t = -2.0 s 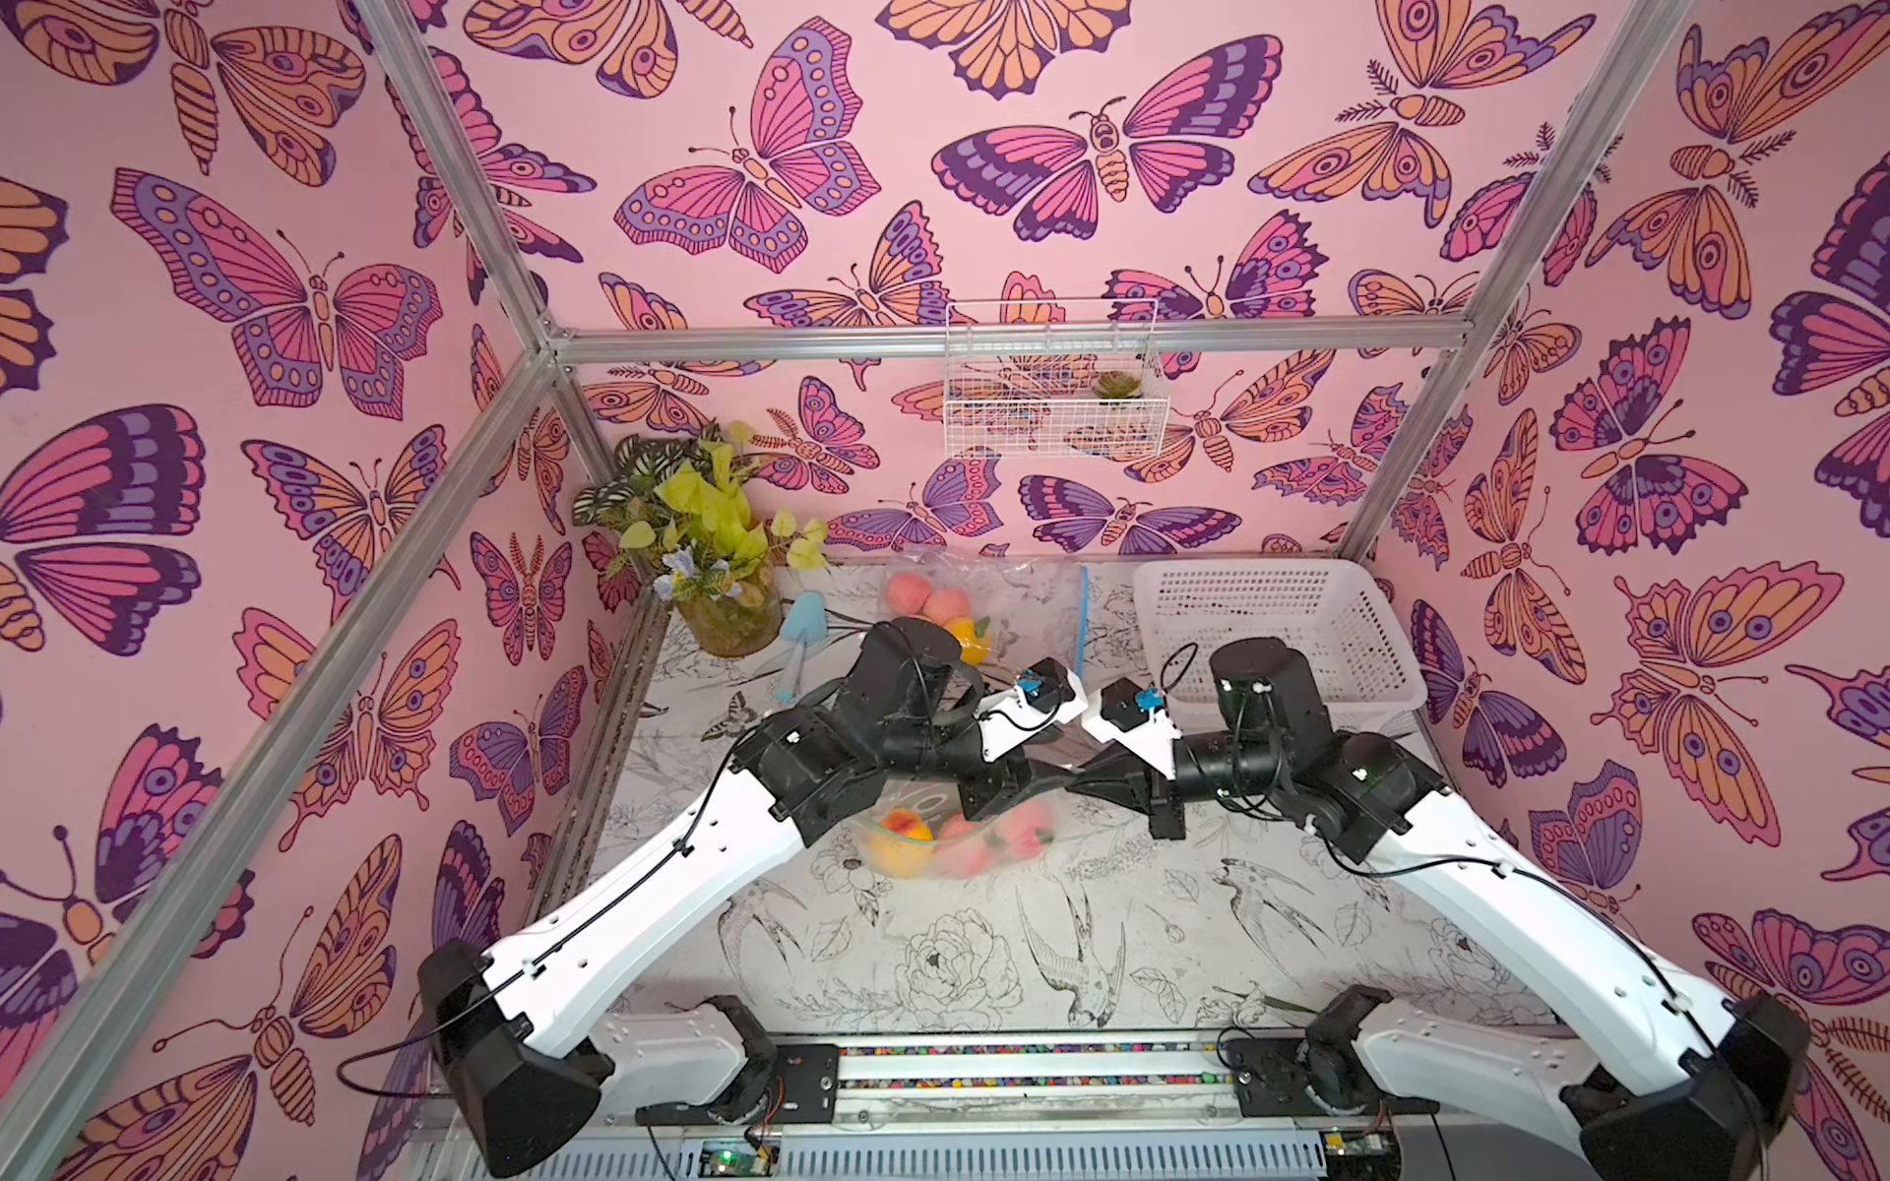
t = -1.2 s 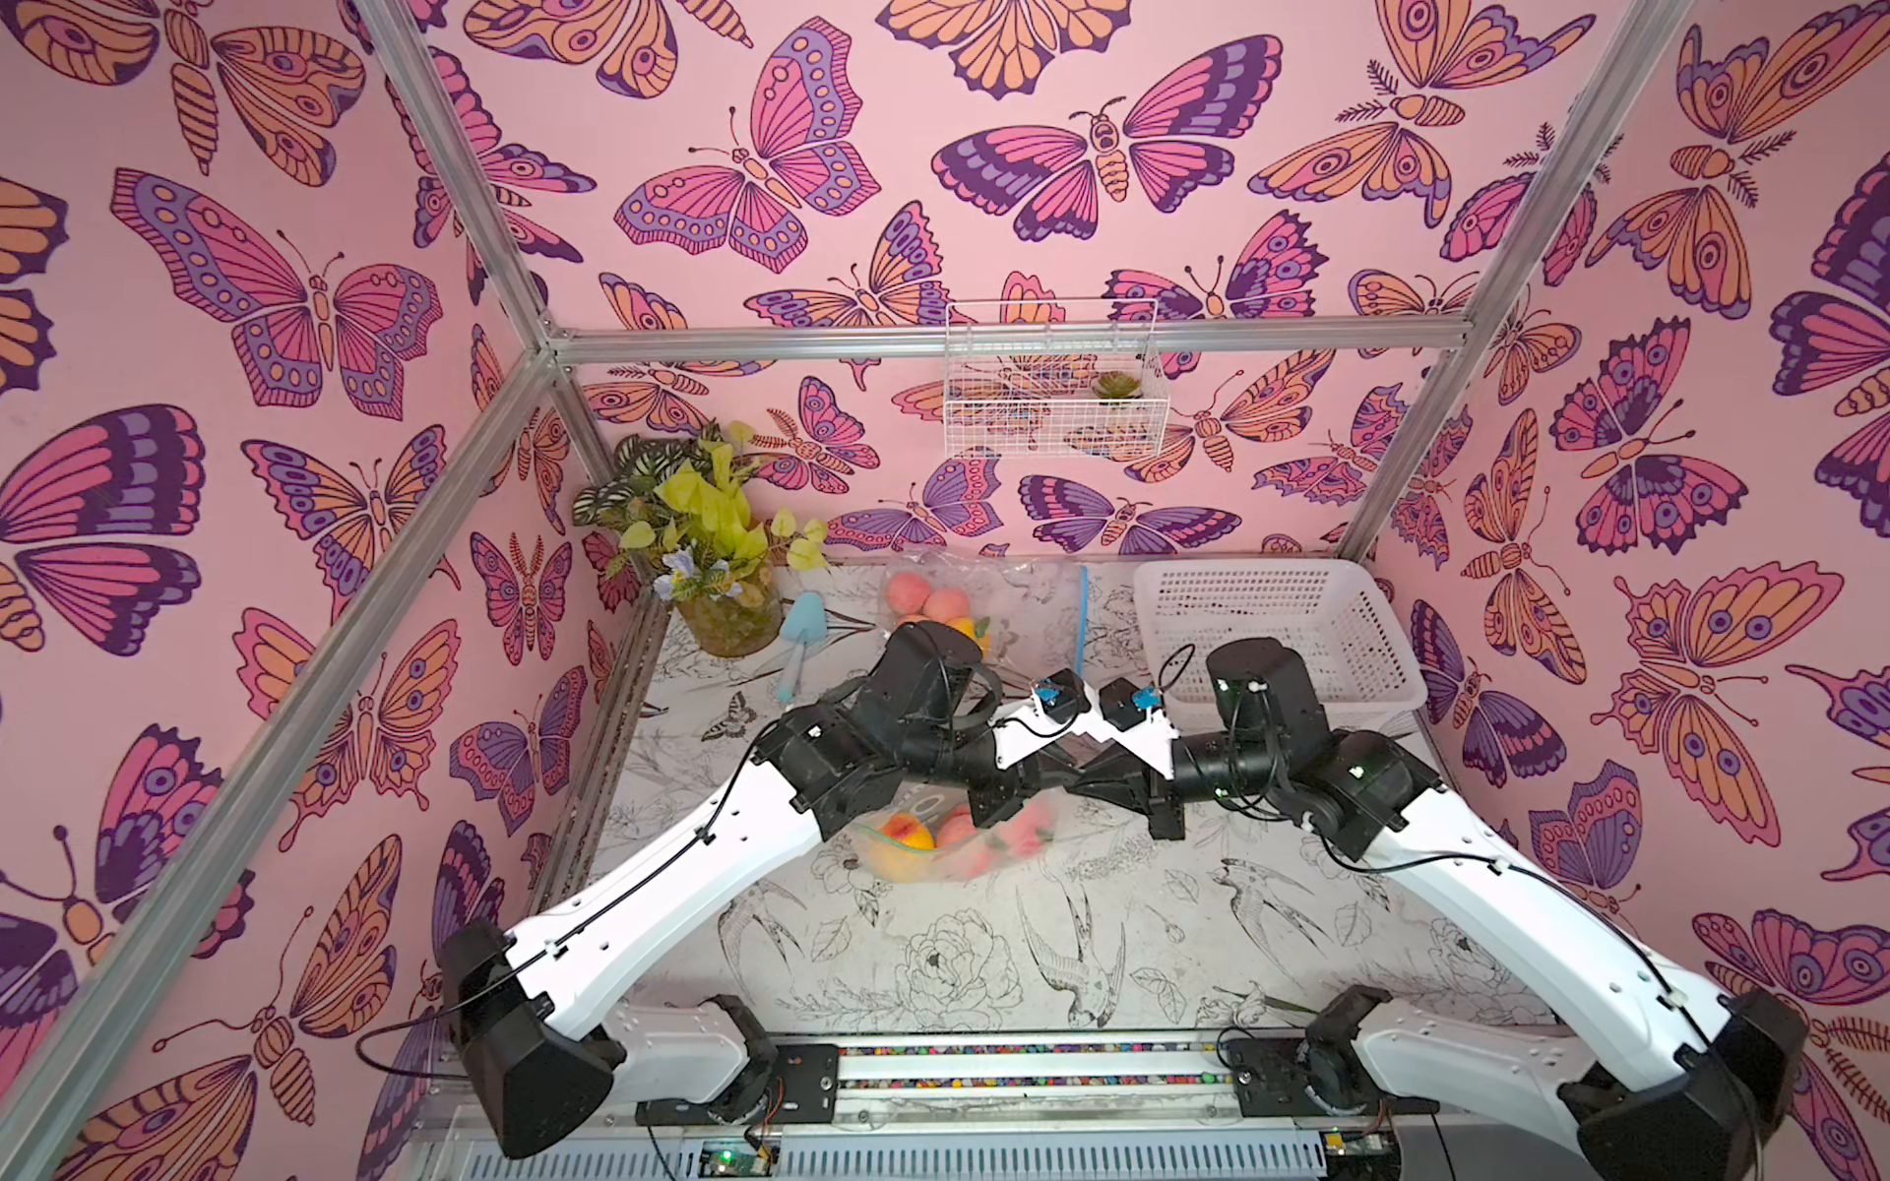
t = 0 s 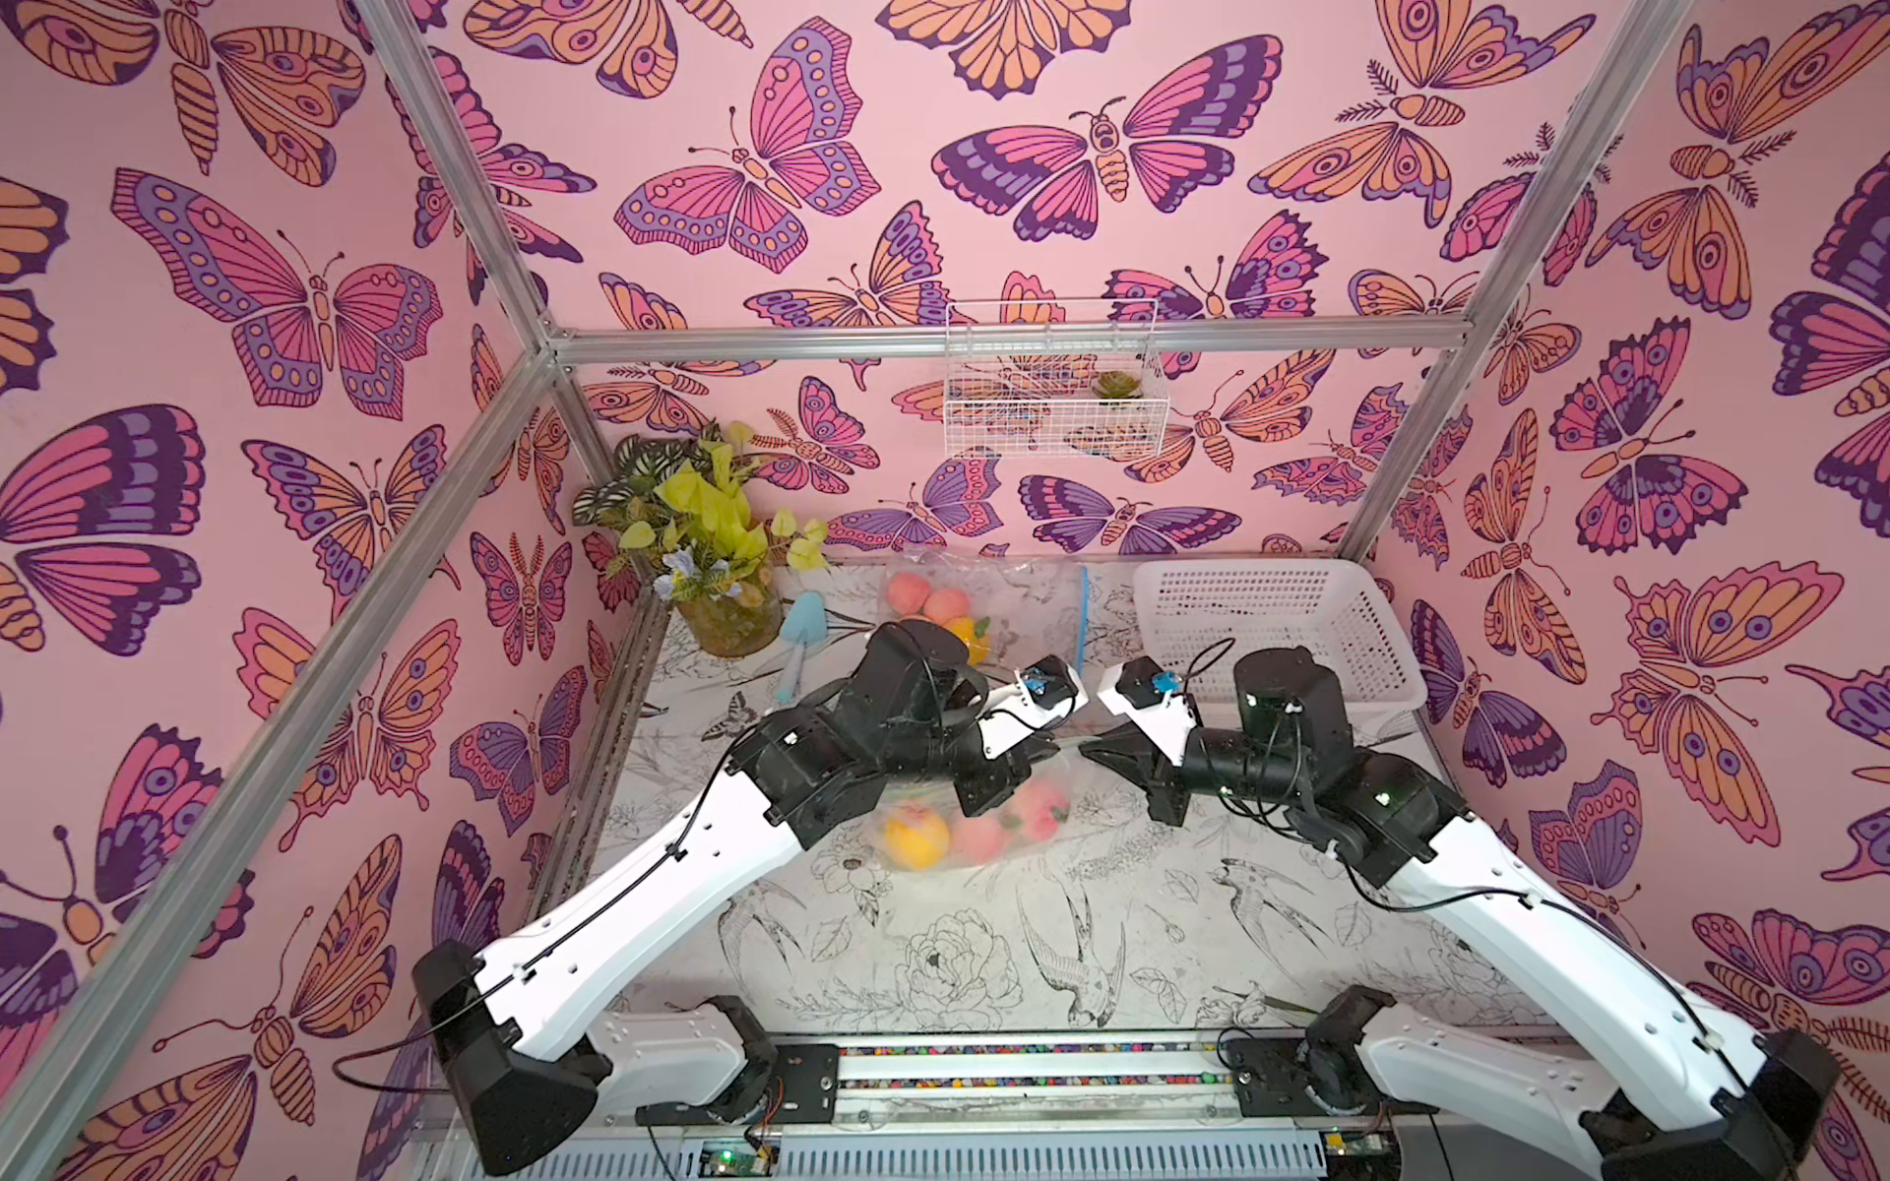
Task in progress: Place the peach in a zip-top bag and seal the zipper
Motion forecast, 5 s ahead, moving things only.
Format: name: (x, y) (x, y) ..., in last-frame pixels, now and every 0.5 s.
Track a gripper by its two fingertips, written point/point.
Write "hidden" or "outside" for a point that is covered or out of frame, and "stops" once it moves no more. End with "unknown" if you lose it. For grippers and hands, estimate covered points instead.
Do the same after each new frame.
green zip-top bag with peaches: (969, 800) (989, 818) (1010, 812) (1031, 805) (1051, 799) (1066, 795) (1081, 791) (1064, 793) (1042, 803) (1036, 806) (1001, 794)
robot's left gripper: (1050, 742)/(1054, 750) (1034, 736)/(1038, 744) (1019, 739)/(1023, 748) (1015, 740)/(1020, 749) (1014, 740)/(1018, 748) (1013, 740)/(1018, 749) (1010, 740)/(1017, 752) (999, 700)/(1032, 760) (1032, 686)/(1062, 743) (1046, 733)/(1055, 754) (1025, 730)/(1026, 731)
robot's right gripper: (1082, 747)/(1083, 746) (1097, 732)/(1098, 731) (1118, 721)/(1119, 720) (1142, 712)/(1143, 711) (1175, 705)/(1177, 705) (1198, 703)/(1199, 702) (1202, 706)/(1203, 706) (1182, 721)/(1183, 721) (1159, 743)/(1159, 742) (1151, 746)/(1152, 745) (1147, 760)/(1189, 710)

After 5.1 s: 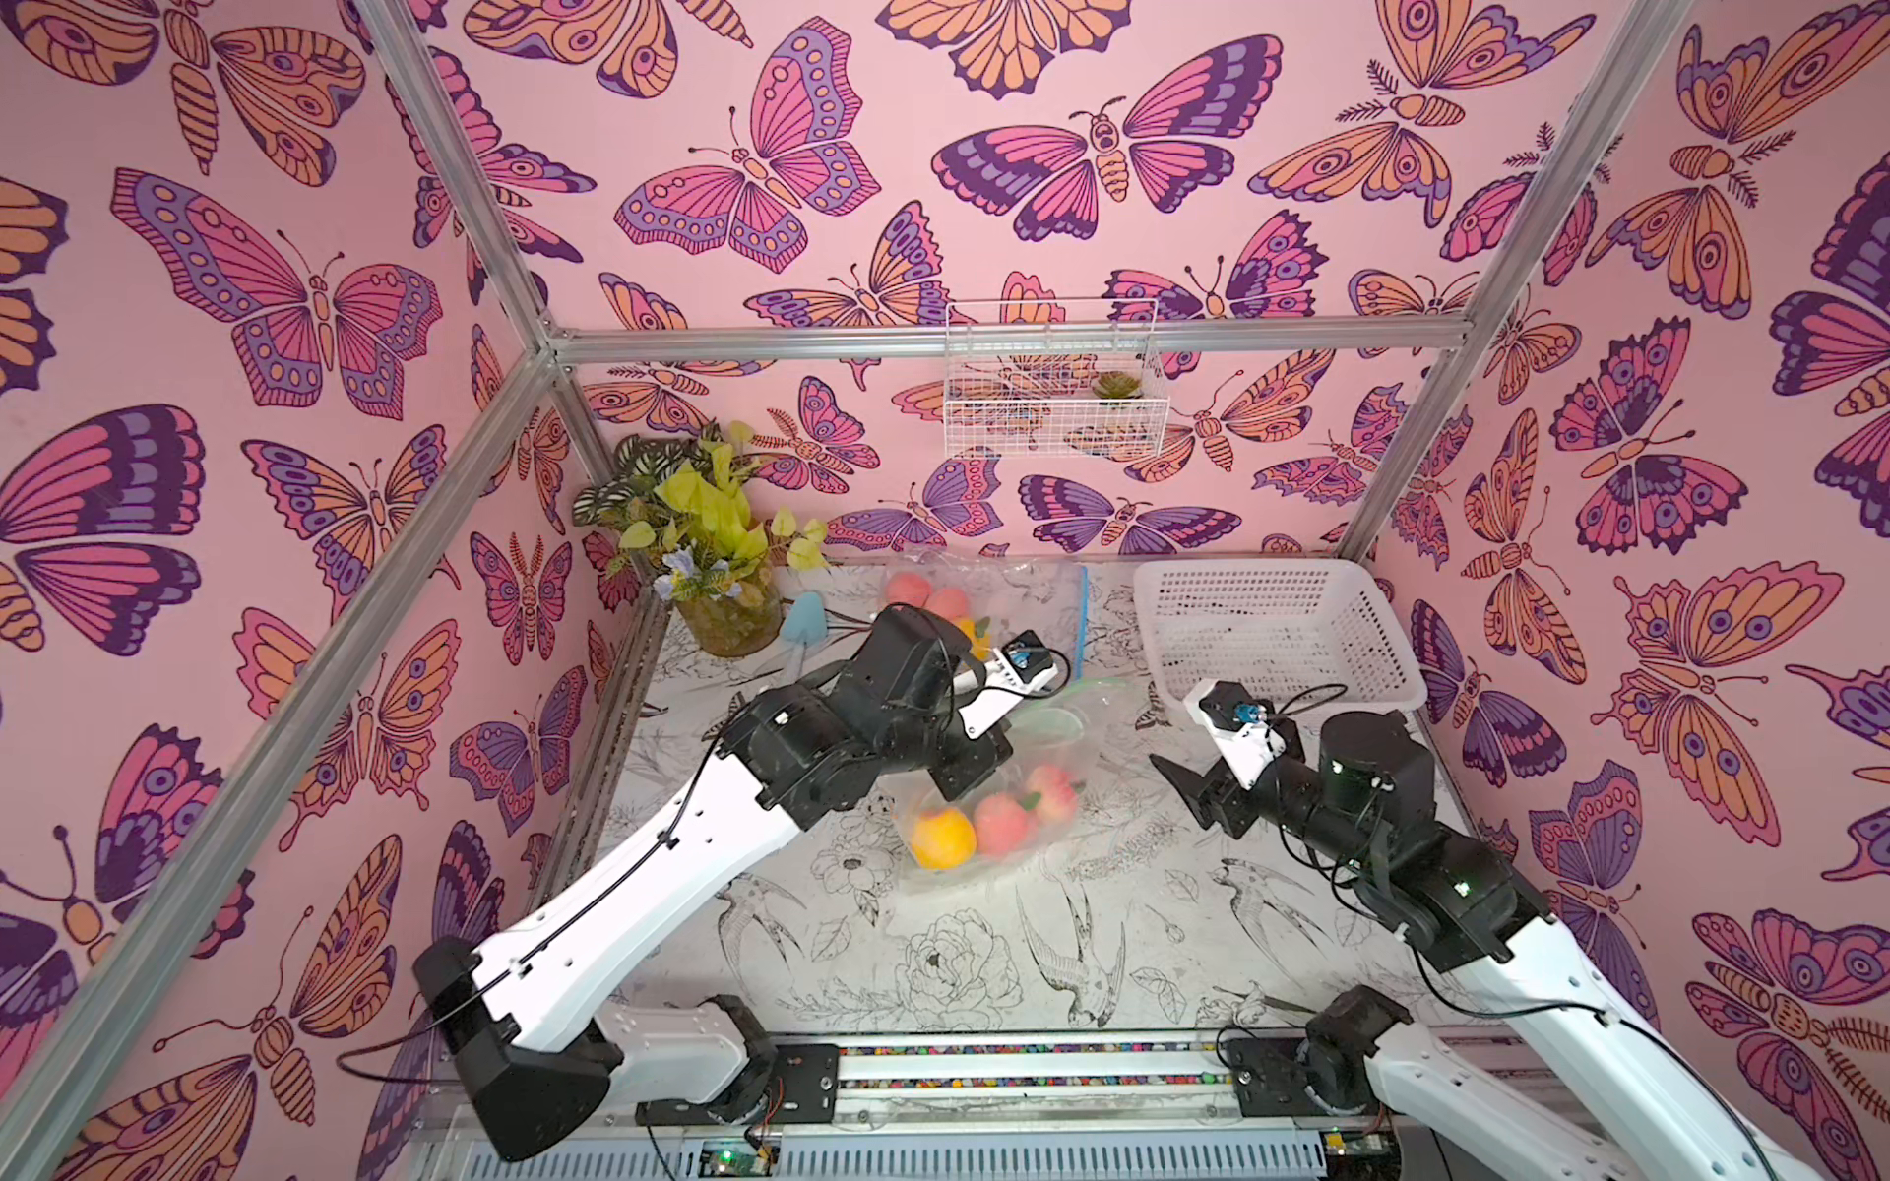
green zip-top bag with peaches: (992, 791) (896, 788) (839, 785) hidden (869, 772) (915, 767) (946, 766) (962, 771) stops
robot's left gripper: (1005, 726)/(1006, 727) (884, 706)/(885, 706) (836, 691)/(838, 691) (928, 725)/(929, 726) (991, 757)/(992, 757) (1044, 756)/(1045, 756) (1064, 759)/(1064, 759) (1071, 754)/(1109, 759) (1005, 725)/(1056, 736) (852, 706)/(913, 716) (784, 695)/(842, 702)
robot's right gripper: (1152, 756)/(1197, 707) (1156, 738)/(1207, 694) (1150, 742)/(1201, 699) (1152, 740)/(1204, 698) (1155, 740)/(1208, 700) (1162, 743)/(1217, 704) (1166, 746)/(1221, 708) (1168, 748)/(1223, 710) (1172, 749)/(1230, 716) (1216, 734)/(1287, 722) (1290, 720)/(1366, 732)

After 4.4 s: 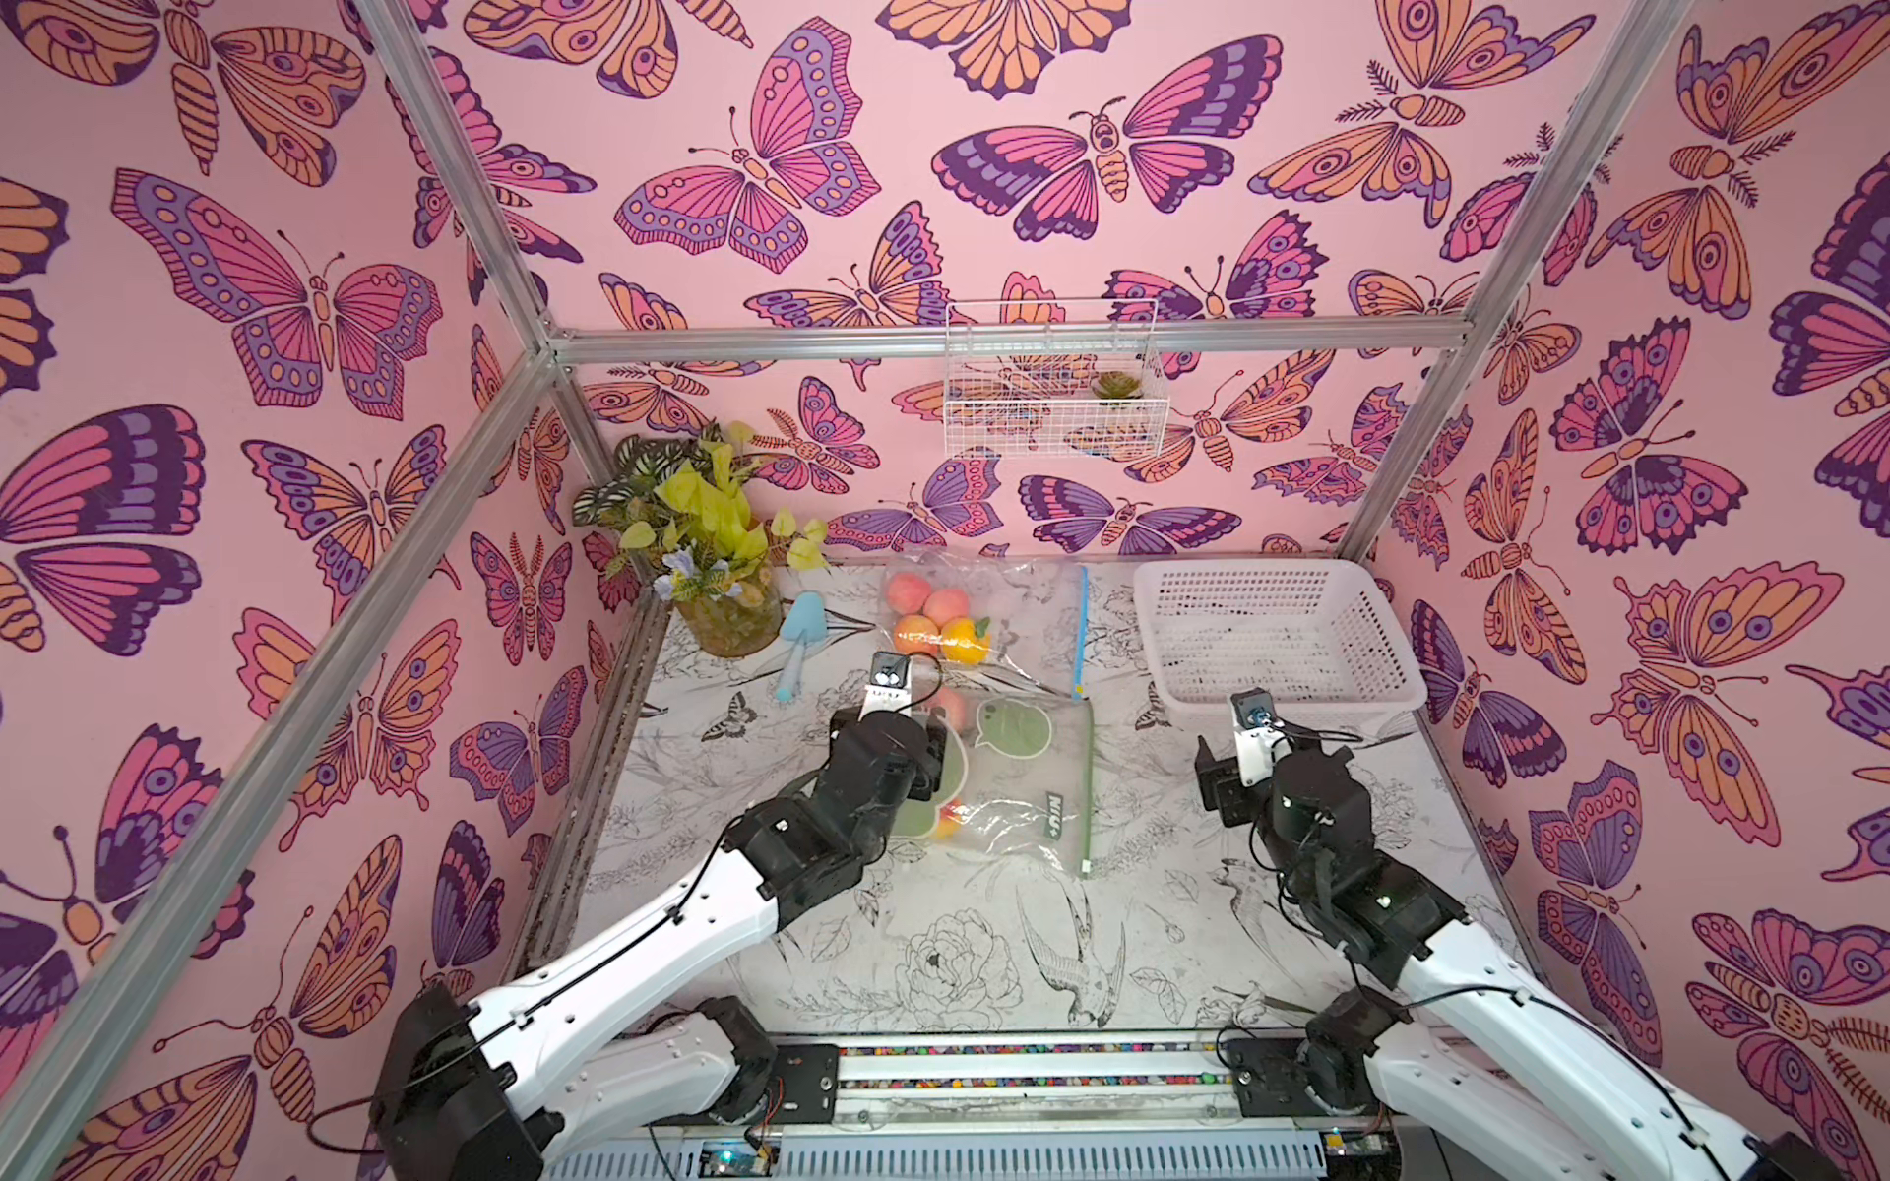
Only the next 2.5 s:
robot's left gripper: (873, 708)/(932, 717) (797, 696)/(856, 704) (729, 694)/(796, 695) (696, 733)/(771, 718) (730, 741)/(801, 733) (730, 726)/(801, 719)
robot's right gripper: (1201, 739)/(1270, 721) (1279, 718)/(1356, 727) (1289, 725)/(1361, 742) (1257, 722)/(1324, 735) (1241, 725)/(1310, 736) (1238, 714)/(1309, 725)

